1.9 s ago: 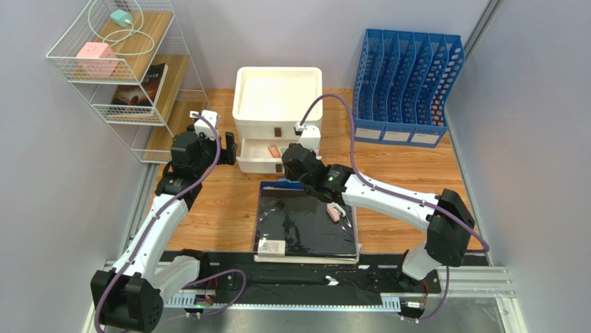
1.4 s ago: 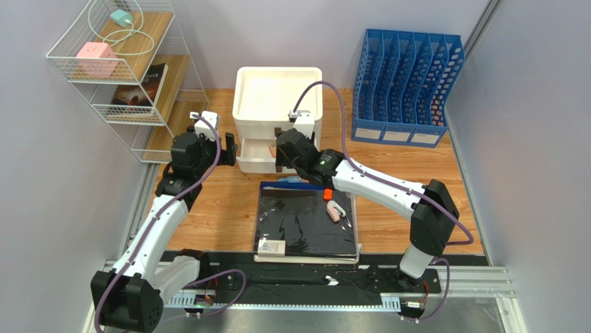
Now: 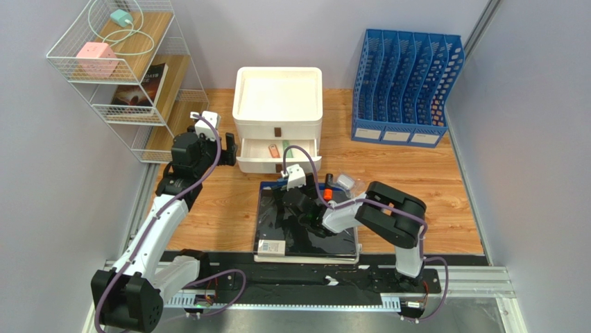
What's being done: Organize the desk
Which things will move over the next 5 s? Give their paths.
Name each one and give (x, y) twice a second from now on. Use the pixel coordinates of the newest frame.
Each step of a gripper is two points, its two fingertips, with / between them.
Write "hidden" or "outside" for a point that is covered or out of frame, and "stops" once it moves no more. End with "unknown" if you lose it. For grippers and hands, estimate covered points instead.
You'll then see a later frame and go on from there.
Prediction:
blue highlighter: hidden (288, 179) (285, 180) (283, 180) (283, 180) (282, 180) (278, 179) stops
robot's right gripper: (280, 191)/(303, 183) (283, 183)/(305, 177) (285, 184)/(298, 181) (271, 199)/(281, 195) (270, 196)/(293, 186) (275, 189)/(297, 179) (268, 191)/(288, 181) (255, 198)/(274, 186) (263, 204)/(283, 191) (280, 191)/(302, 183) (290, 188)/(313, 183)

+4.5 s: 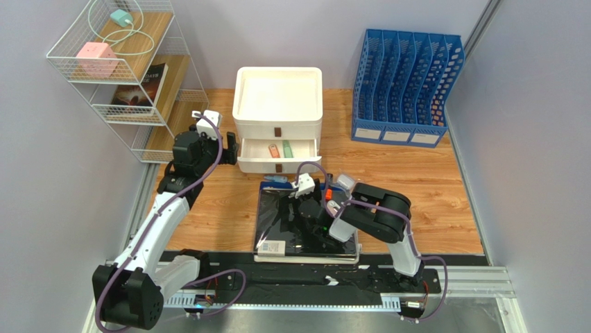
blue highlighter: (276, 179) (276, 179) (276, 179) (276, 179) (265, 180) (244, 183) (238, 184) (238, 184) (238, 183) hidden (235, 184)
robot's right gripper: (282, 191)/(304, 183) (289, 187)/(312, 182) (282, 183)/(305, 178) (267, 184)/(289, 176) (257, 187)/(278, 177) (238, 195)/(257, 182) (225, 215)/(242, 198) (235, 210)/(253, 193) (234, 194)/(252, 178) (232, 195)/(247, 182) (238, 191)/(239, 190)

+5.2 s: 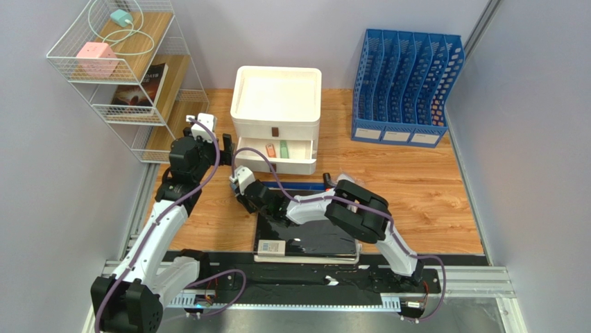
white drawer cabinet: (276, 113) (276, 113) (276, 112) (275, 112) (275, 112) (275, 112) (275, 112) (276, 112) (278, 105) (277, 95) (277, 95)
white drawer with brown tab: (275, 156) (275, 156) (274, 155) (273, 153) (273, 153) (273, 153) (273, 153) (273, 153) (277, 146) (284, 135) (284, 135)
green highlighter: (284, 149) (284, 149) hidden hidden hidden (284, 148) (284, 148) (284, 148) (286, 138) (289, 124) (289, 124)
blue highlighter: (235, 184) (247, 161) (268, 146) hidden hidden hidden hidden hidden (287, 165) (287, 165) hidden
pale orange highlighter: (271, 151) hidden hidden hidden (270, 149) (270, 149) (270, 149) (270, 149) (272, 141) (278, 129) (278, 129)
robot's left gripper: (210, 139)/(233, 143) (208, 138)/(232, 142) (208, 138)/(232, 142) (208, 138)/(232, 142) (208, 138)/(232, 142) (208, 138)/(232, 142) (222, 131)/(244, 136) (232, 128)/(253, 134) (235, 116)/(256, 121) (233, 109)/(254, 113) (214, 126)/(238, 133)
robot's right gripper: (242, 196)/(243, 195) (250, 171)/(253, 169) (277, 155)/(280, 154) (272, 152)/(291, 145) (277, 152)/(298, 144) (275, 197)/(292, 188) (272, 191)/(290, 183) (285, 145)/(306, 142) (300, 126)/(319, 124) (300, 118)/(320, 117) (274, 172)/(295, 165)

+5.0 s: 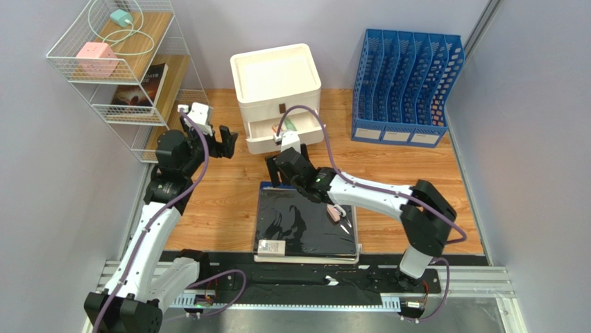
robot's left gripper: (214, 126)/(238, 133) (224, 143)/(245, 149) (221, 139)/(243, 145) stops
robot's right gripper: (274, 172)/(295, 165) (277, 173)/(295, 162) (282, 167)/(299, 156) (274, 170)/(291, 159) (276, 168)/(293, 158) (279, 172)/(295, 162) (278, 177)/(288, 170) (281, 174)/(291, 169) (280, 171)/(289, 167) (285, 169)/(286, 169) (283, 180)/(283, 180)

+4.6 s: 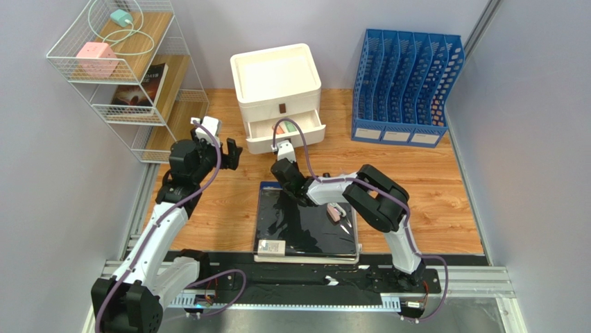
white drawer with brown tab: (284, 135) (284, 135) (284, 135) (284, 135) (284, 135) (284, 135) (284, 135) (284, 135) (284, 132) (282, 125) (281, 120)
robot's left gripper: (219, 141)/(241, 147) (219, 141)/(241, 147) (219, 140)/(241, 147) (218, 142)/(240, 148) (218, 141)/(240, 148) (218, 141)/(240, 148) (219, 113)/(241, 120) (219, 85)/(242, 88) (234, 86)/(243, 86) (237, 82)/(237, 82) (240, 83)/(240, 83)
robot's right gripper: (286, 170)/(286, 170) (281, 179)/(281, 179) (288, 134)/(288, 134) (292, 139)/(292, 139) (283, 124)/(301, 129) (291, 134)/(302, 134) (298, 158)/(301, 158) (291, 149)/(295, 148) (295, 137)/(298, 137) (290, 128)/(293, 128) (286, 125)/(291, 124)

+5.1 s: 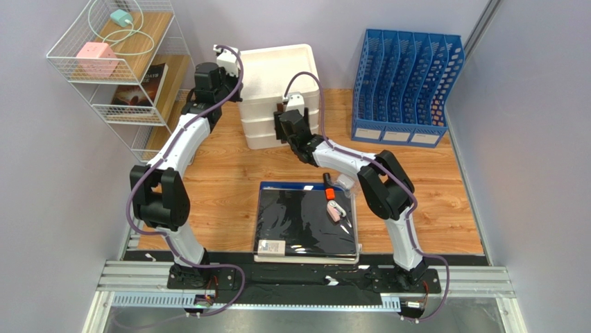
robot's right gripper: (281, 126)/(298, 124) (277, 142)/(298, 138) (276, 137)/(287, 136) (282, 140)/(292, 140) (282, 137)/(284, 137) (291, 152)/(291, 152) (280, 139)/(287, 139) (280, 136)/(287, 136) (280, 135)/(286, 134) (282, 136)/(282, 136) (291, 148)/(291, 148)

